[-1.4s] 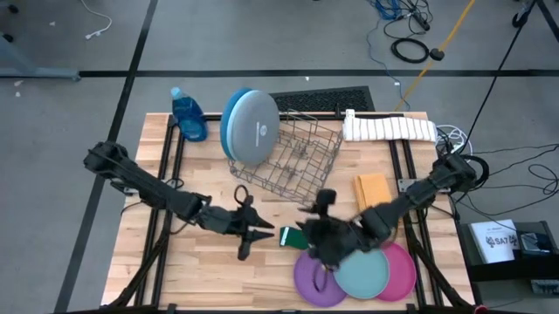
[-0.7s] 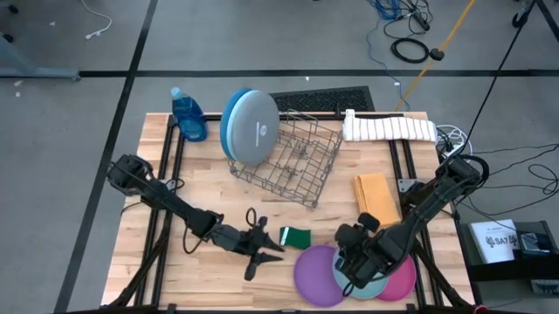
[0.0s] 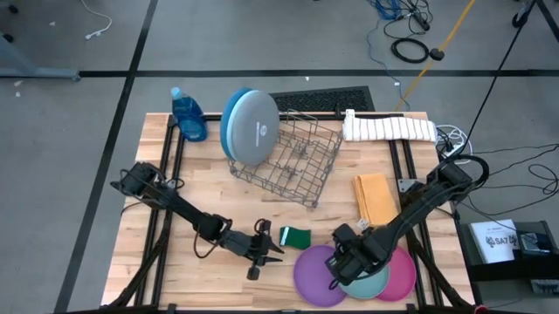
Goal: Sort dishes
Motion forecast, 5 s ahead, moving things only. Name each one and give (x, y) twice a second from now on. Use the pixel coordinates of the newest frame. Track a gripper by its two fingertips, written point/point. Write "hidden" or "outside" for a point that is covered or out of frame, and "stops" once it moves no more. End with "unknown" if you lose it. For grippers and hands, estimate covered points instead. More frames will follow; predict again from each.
teal plate: (362, 270) (362, 270) (362, 270) (362, 270) (362, 270) (362, 270) (356, 272) (345, 271) (331, 265) (313, 233) (294, 193)
robot's left gripper: (284, 255)/(282, 263) (285, 246)/(284, 253) stops
robot's right gripper: (341, 256)/(349, 250) (339, 248)/(342, 237) (351, 255)/(351, 242) (359, 250)/(357, 238) (352, 248)/(350, 236) (347, 248)/(345, 238) (344, 248)/(343, 244) (344, 246)/(344, 246) (328, 235)/(328, 235) (306, 206)/(306, 206) (302, 164)/(302, 164)

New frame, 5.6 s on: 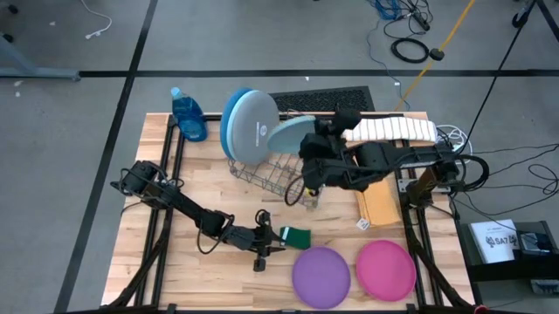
teal plate: (295, 135) (309, 132) (306, 145) (297, 165) (293, 183) (296, 192) (299, 196) (297, 202) (302, 201) (296, 202) (292, 184)
robot's left gripper: (286, 244)/(285, 251) (291, 246)/(290, 253) (293, 209)/(294, 217) (261, 159)/(265, 168) (268, 165)/(270, 182) (283, 177)/(279, 191) (287, 186)/(279, 196) (291, 192)/(281, 200) (289, 189)/(286, 191) (281, 192)/(280, 193) (270, 183)/(269, 185)
robot's right gripper: (316, 116)/(316, 116) (332, 115)/(332, 115) (333, 125)/(333, 125) (304, 138)/(304, 138) (293, 156)/(293, 156) (292, 160)/(292, 160) (289, 167)/(289, 167) (287, 172)/(287, 172) (287, 173)/(287, 173) (287, 175)/(285, 169) (305, 156)/(305, 141)

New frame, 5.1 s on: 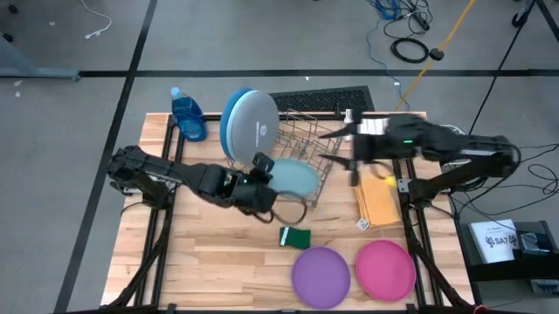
teal plate: (291, 179) (296, 134) (293, 119) (290, 127) (288, 133) (290, 138) (291, 142) stops
robot's left gripper: (271, 178)/(270, 179) (288, 150)/(288, 152) (291, 132)/(292, 134) (285, 141)/(286, 142) (285, 146)/(286, 148) (285, 153)/(287, 154) (286, 156)/(287, 158) (286, 158)/(288, 159) (284, 158)/(288, 162) (283, 155)/(292, 163) (279, 135)/(288, 143)
robot's right gripper: (316, 155)/(317, 139) (340, 175)/(337, 158) (334, 202)/(330, 186) (329, 214)/(324, 198) (323, 213)/(319, 197) stops

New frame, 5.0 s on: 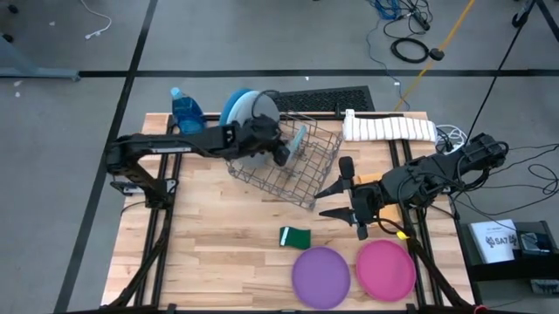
purple plate: (321, 277) (321, 277) (321, 277) (322, 274) (325, 270) (328, 266) (331, 257) (319, 223) (294, 172) (276, 145) (264, 131)
robot's left gripper: (279, 135)/(288, 143) (289, 171)/(290, 187) (285, 242)/(276, 253) (296, 267)/(285, 270) (302, 271)/(294, 272) (301, 274)/(300, 274) (307, 270)/(307, 270) (298, 251)/(298, 251) (283, 205)/(283, 205) (264, 175)/(264, 175) (259, 171)/(259, 171)
robot's right gripper: (319, 214)/(315, 199) (327, 215)/(322, 201) (324, 215)/(320, 200) (323, 215)/(319, 200) (322, 215)/(319, 200) (322, 214)/(318, 199) (321, 212)/(318, 197) (325, 183)/(326, 167) (329, 169)/(332, 153) (299, 167)/(300, 159) (299, 146)/(299, 146)

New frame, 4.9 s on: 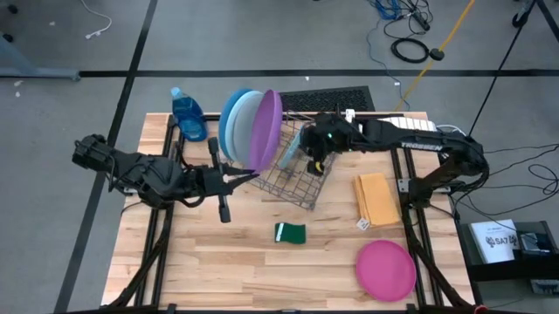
purple plate: (265, 131) (264, 130) (263, 130) (271, 137) (281, 147) (293, 150) (298, 149) (299, 146) stops
robot's left gripper: (261, 173)/(261, 173) (259, 171)/(259, 171) (259, 171)/(259, 171) (264, 172)/(264, 172) (271, 180)/(271, 180) (286, 168)/(286, 168) (295, 160)/(295, 160) (297, 156)/(297, 156) stops
robot's right gripper: (298, 149)/(298, 149) (300, 146)/(300, 146) (287, 138)/(287, 138) (284, 135)/(284, 135) (303, 137)/(303, 137) (330, 133)/(330, 133) (324, 148)/(324, 148) (321, 157)/(321, 157) (321, 163)/(321, 163) (321, 163)/(321, 163) (304, 151)/(304, 150)

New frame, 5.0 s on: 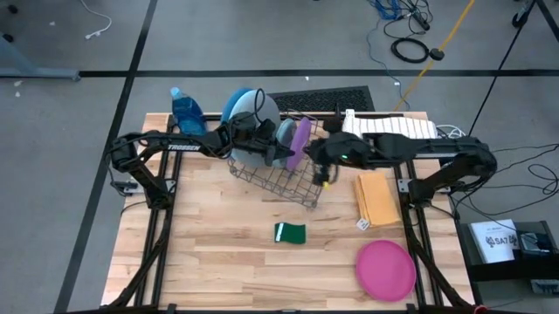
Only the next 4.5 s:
teal plate: (286, 143) (286, 143) (284, 147) (282, 151) (279, 155) (277, 158) (279, 157) (281, 157) stops
purple plate: (299, 144) (298, 144) (295, 150) (291, 156) (288, 159) (287, 158) (292, 154) (297, 156) stops
wire dish rack: (286, 158) (286, 158) (286, 162) (286, 166) (283, 169) stops
gray plate: (255, 128) (255, 128) (256, 130) (255, 133) (252, 137) stops
robot's right gripper: (304, 151)/(304, 150) (295, 128)/(295, 128) (294, 132)/(294, 132) (297, 132)/(297, 132) (297, 134)/(297, 134) (296, 135)/(296, 135) (304, 126)/(304, 126) (303, 134)/(303, 134) stops

